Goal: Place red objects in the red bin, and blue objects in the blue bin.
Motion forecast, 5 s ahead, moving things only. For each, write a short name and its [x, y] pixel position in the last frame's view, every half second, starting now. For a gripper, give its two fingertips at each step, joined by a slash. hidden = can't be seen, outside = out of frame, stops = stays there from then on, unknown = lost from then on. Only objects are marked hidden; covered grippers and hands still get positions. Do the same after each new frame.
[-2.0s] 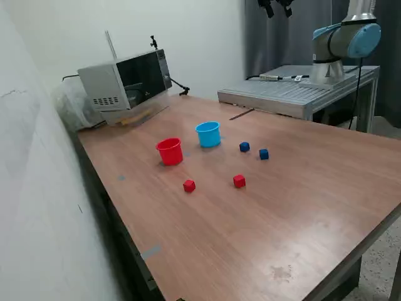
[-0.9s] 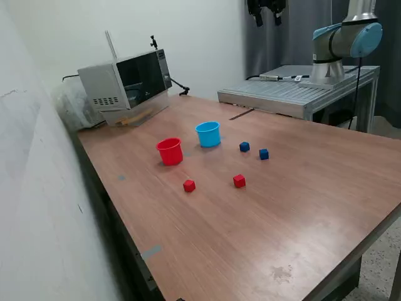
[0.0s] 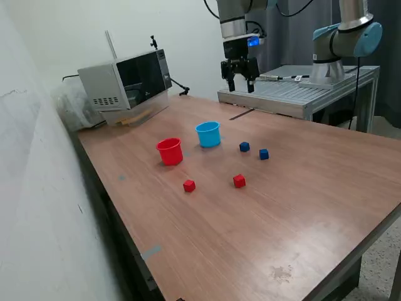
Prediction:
blue cube: [244, 147] [244, 147] [244, 147] [241, 145] [239, 143] [236, 141] [226, 130] [216, 119] [204, 128] hidden hidden
gripper: [234, 92]/[251, 93] [237, 119]/[255, 121] [242, 135]/[259, 138] [241, 142]/[258, 145] [246, 147]/[246, 147] [238, 143]/[238, 143] [219, 117]/[219, 117] [210, 111]/[210, 111] [210, 115]/[210, 115] [217, 107]/[228, 111] [247, 103]/[266, 106]

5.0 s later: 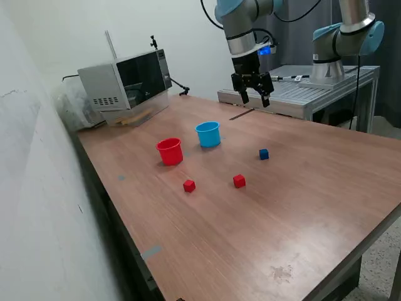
blue cube: [264, 154] [264, 154] [264, 154] [264, 154] [264, 155] [255, 148] [231, 130] [206, 115] [202, 113] hidden hidden
gripper: [247, 103]/[266, 106] [260, 117]/[277, 121] [265, 139]/[278, 148] [262, 143]/[273, 153] [261, 146]/[273, 156] [265, 154]/[265, 154] [236, 131]/[236, 131] [207, 115]/[207, 115] [205, 115]/[205, 115] [204, 107]/[207, 114] [211, 105]/[220, 111]

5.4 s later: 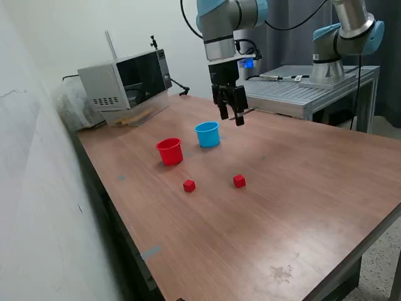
red cube: [239, 181] [239, 181] [239, 181] [239, 182] [238, 182] [205, 150] [166, 122] [162, 120] hidden hidden hidden
gripper: [226, 119]/[241, 125] [241, 154]/[259, 163] [240, 172]/[257, 183] [237, 172]/[253, 183] [241, 180]/[241, 180] [208, 149]/[208, 149] [168, 121]/[168, 121] [164, 119]/[164, 119] [165, 114]/[166, 124] [170, 119]/[175, 126] [177, 140]/[190, 146]

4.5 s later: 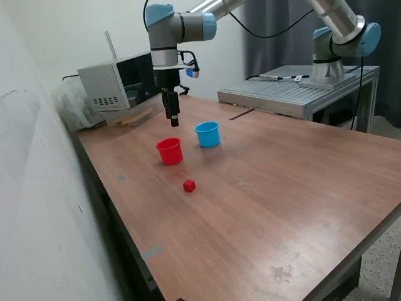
red cube: [189, 186] [189, 186] [189, 186] [189, 186] [189, 186] [184, 176] [174, 153] [165, 132] [164, 132] [165, 134] [167, 135]
gripper: [170, 119]/[175, 126] [177, 140]/[190, 146] [177, 167]/[196, 173] [179, 175]/[199, 181] [186, 181]/[195, 184] [188, 183]/[188, 183] [174, 151]/[174, 151] [166, 131]/[166, 131] [165, 130]/[165, 130] [166, 132]/[166, 132] [168, 134]/[168, 134]

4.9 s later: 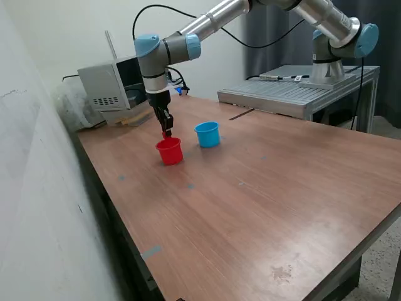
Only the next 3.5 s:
gripper: [168, 134]/[168, 134] [166, 130]/[171, 136] [188, 106]/[199, 114] [232, 74]/[247, 78] [268, 51]/[286, 53] [301, 38]/[323, 38] [306, 36]/[328, 36] [305, 37]/[328, 36]

